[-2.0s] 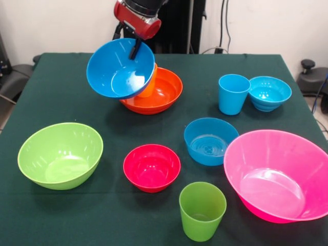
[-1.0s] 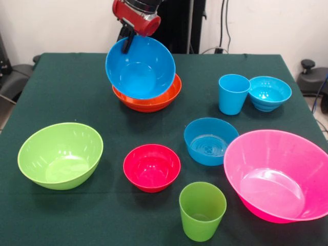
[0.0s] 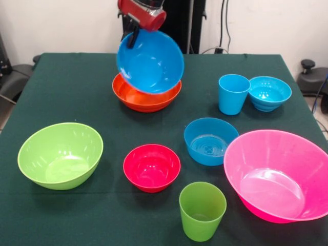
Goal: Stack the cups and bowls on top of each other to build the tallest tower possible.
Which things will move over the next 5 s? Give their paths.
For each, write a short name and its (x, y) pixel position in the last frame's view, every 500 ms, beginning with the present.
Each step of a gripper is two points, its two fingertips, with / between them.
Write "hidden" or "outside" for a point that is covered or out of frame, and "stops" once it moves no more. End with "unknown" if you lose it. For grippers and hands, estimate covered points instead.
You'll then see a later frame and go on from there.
large blue bowl: (150, 61) (170, 28) (164, 23) (161, 27) (158, 35) (154, 37) (149, 38) (151, 43) (151, 44) (147, 49) (137, 58)
gripper: (134, 37)/(134, 37) (143, 11)/(143, 11) (140, 7)/(140, 7) (137, 17)/(137, 17) (134, 23)/(134, 23) (130, 25)/(130, 25) (126, 27)/(126, 27) (126, 33)/(126, 33) (127, 35)/(127, 35) (125, 39)/(125, 39) (121, 47)/(121, 47)

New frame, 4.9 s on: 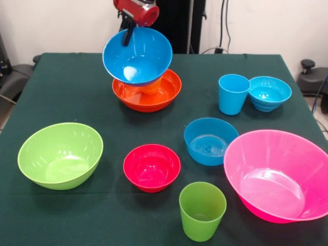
large blue bowl: (137, 57) (136, 60) (141, 60) (170, 50) (180, 29) (174, 22) (168, 20) (162, 24) (153, 43) (151, 49) (150, 52)
orange cup: (149, 76) (149, 76) (150, 76) (152, 73) (142, 83) (148, 90) (153, 92) (153, 90) (152, 79) (153, 67) (155, 61)
shallow orange bowl: (147, 89) (147, 89) (147, 89) (147, 89) (147, 89) (147, 89) (147, 89) (146, 88) (146, 83) (147, 72) (149, 68)
gripper: (122, 45)/(122, 45) (121, 48)/(121, 48) (124, 48)/(124, 48) (146, 41)/(146, 41) (157, 15)/(157, 15) (151, 8)/(151, 8) (146, 7)/(146, 7) (140, 12)/(140, 12) (129, 36)/(129, 36) (129, 45)/(129, 45) (130, 44)/(130, 44)

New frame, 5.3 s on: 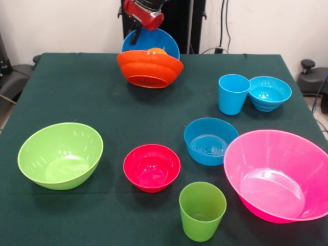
large blue bowl: (151, 52) (158, 34) (160, 28) (158, 30) (148, 40) (137, 49) (127, 56) (130, 55) (134, 52) (137, 47) (135, 46)
orange cup: (156, 61) (161, 45) (164, 39) (161, 41) (151, 51) (139, 60) (128, 69) (133, 68) (137, 64) (140, 58) (139, 57)
shallow orange bowl: (150, 69) (148, 90) (148, 90) (148, 90) (147, 87) (142, 79) (138, 70) (141, 72) (144, 78) (146, 86) (148, 87)
gripper: (131, 42)/(131, 42) (137, 20)/(137, 20) (138, 15)/(138, 15) (137, 16)/(137, 16) (117, 38)/(117, 38) (110, 49)/(110, 49) (109, 49)/(109, 49) (109, 47)/(109, 47) (116, 38)/(116, 38) (116, 35)/(116, 35) (113, 33)/(113, 33)

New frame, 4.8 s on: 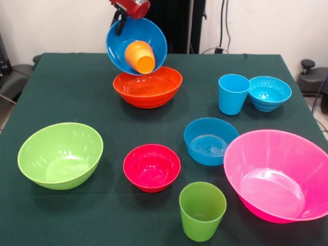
large blue bowl: (136, 46) (134, 45) (133, 46) (133, 46) (133, 46) (129, 43) (123, 38) (123, 38) (117, 44) (108, 53) (108, 53)
orange cup: (140, 57) (137, 56) (137, 57) (137, 57) (137, 57) (132, 54) (127, 49) (127, 49) (119, 50) (107, 50) (108, 50)
gripper: (115, 34)/(115, 34) (112, 33)/(112, 33) (111, 34)/(111, 34) (111, 34)/(111, 34) (112, 34)/(112, 34) (106, 32)/(106, 32) (98, 28)/(98, 28) (99, 29)/(99, 29) (105, 32)/(95, 25) (106, 33)/(94, 25) (76, 15)/(67, 7)

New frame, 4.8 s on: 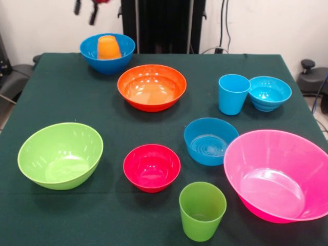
gripper: (93, 27)/(82, 19) outside outside outside (130, 23)/(117, 16) (128, 31)/(115, 25) (123, 30)/(111, 23) (120, 20)/(108, 12) (110, 29)/(98, 20) (102, 48)/(89, 39) (104, 59)/(91, 50)

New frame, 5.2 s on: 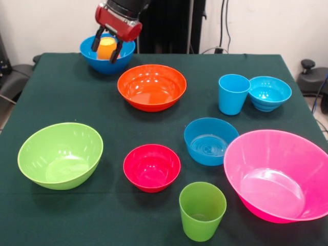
gripper: (110, 63)/(97, 54) (104, 74)/(92, 65) (102, 80)/(90, 70) (106, 90)/(93, 81) (114, 104)/(101, 95) (114, 104)/(102, 96) (98, 70)/(86, 61) (80, 46)/(69, 37) (88, 42)/(76, 34) (105, 41)/(92, 33) (141, 35)/(128, 27)

